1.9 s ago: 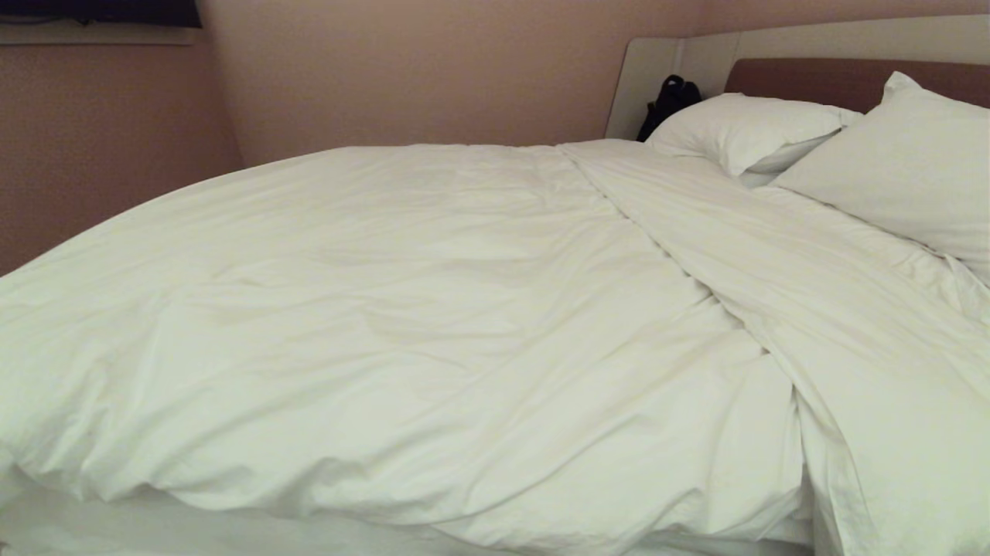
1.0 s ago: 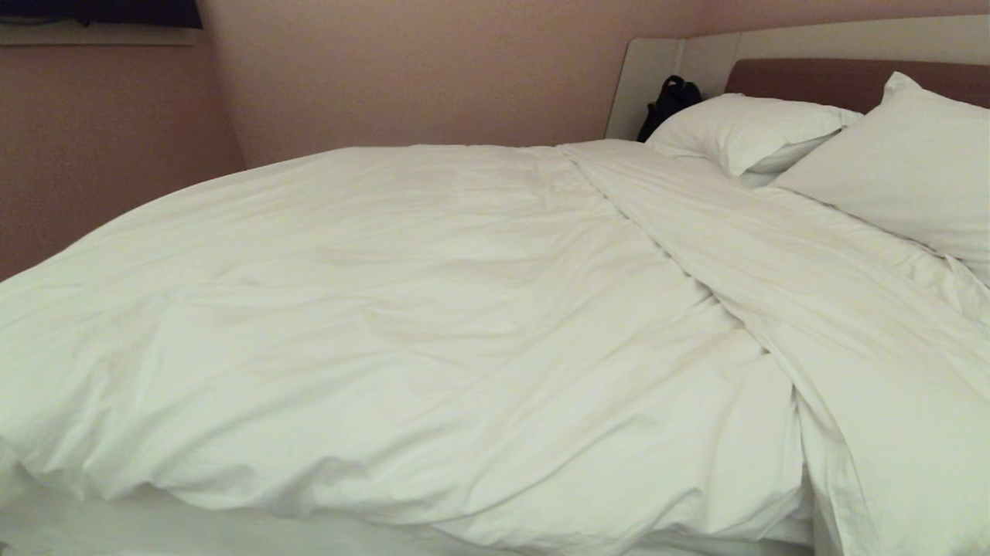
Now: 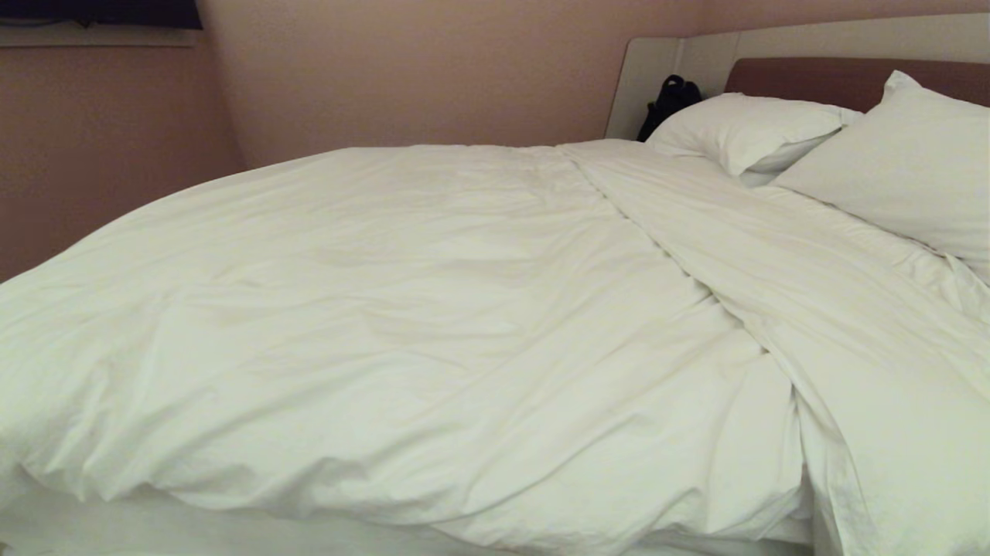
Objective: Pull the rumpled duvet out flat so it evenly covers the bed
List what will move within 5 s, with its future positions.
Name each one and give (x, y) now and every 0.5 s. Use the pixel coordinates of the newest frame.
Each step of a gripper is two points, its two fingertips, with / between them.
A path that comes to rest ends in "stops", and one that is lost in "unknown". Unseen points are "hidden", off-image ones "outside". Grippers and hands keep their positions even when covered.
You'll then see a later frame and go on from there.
white duvet: (498, 344) (498, 344) (498, 344) (498, 344) (498, 344) (498, 344) (498, 344) (501, 345) (507, 346) (513, 347) (528, 349)

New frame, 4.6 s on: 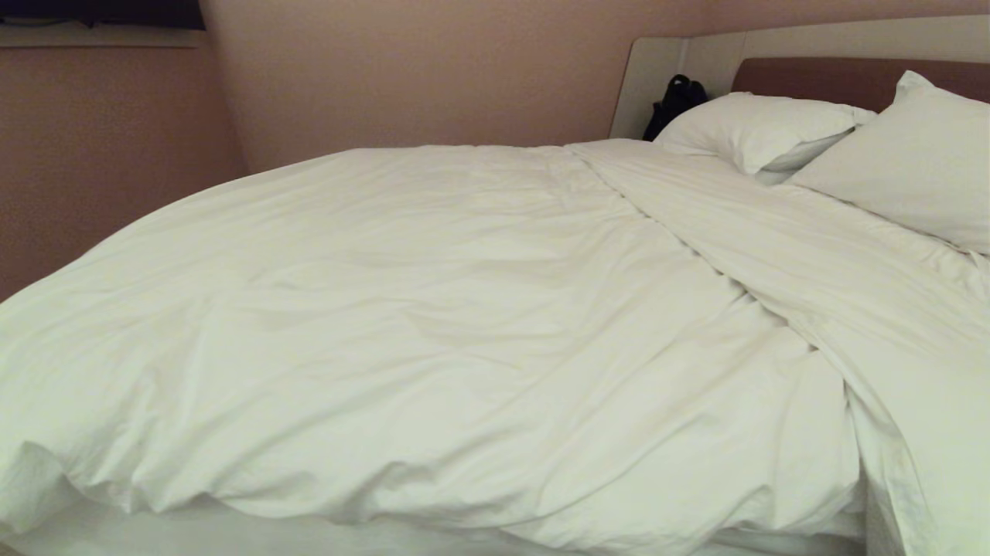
white duvet: (514, 347) (531, 349) (550, 350) (569, 350) (592, 351) (617, 351) (640, 350) stops

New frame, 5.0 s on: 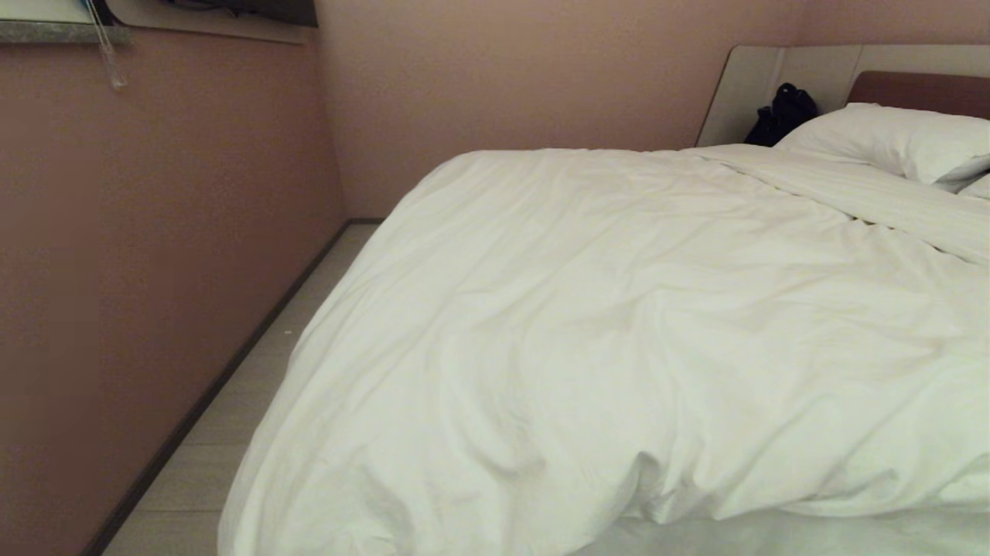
robot's right gripper: outside outside outside outside (955, 496)/(976, 549) (932, 460)/(944, 525) (924, 455)/(937, 521) (906, 452)/(926, 513) (897, 425)/(915, 481) (908, 413)/(918, 454) (944, 396)/(944, 396)

